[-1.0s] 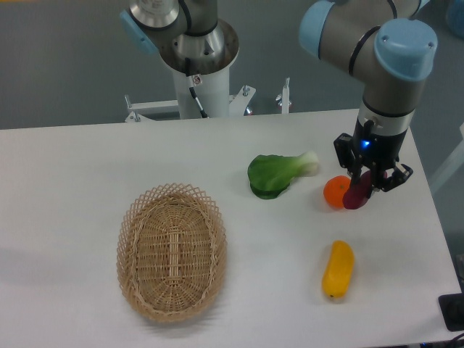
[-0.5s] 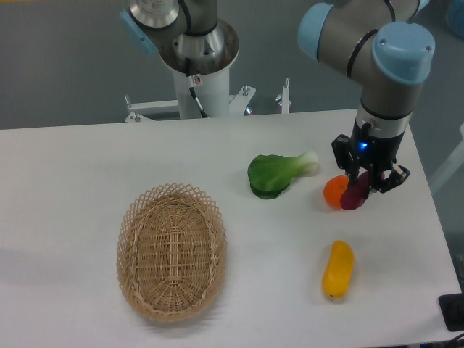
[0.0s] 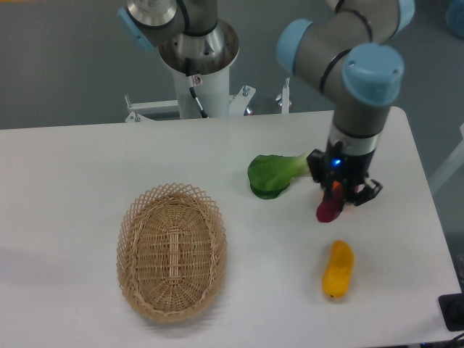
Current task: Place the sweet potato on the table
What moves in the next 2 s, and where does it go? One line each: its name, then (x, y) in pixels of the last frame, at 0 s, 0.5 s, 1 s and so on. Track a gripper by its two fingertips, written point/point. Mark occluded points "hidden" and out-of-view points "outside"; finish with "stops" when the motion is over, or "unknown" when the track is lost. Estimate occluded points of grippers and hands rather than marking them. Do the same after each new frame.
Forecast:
purple sweet potato: (332, 204) (301, 232) (270, 260) stops
black gripper: (326, 194)/(346, 202) (295, 224)/(313, 232) (264, 253)/(281, 262) (261, 249)/(285, 264) (257, 244)/(290, 265)

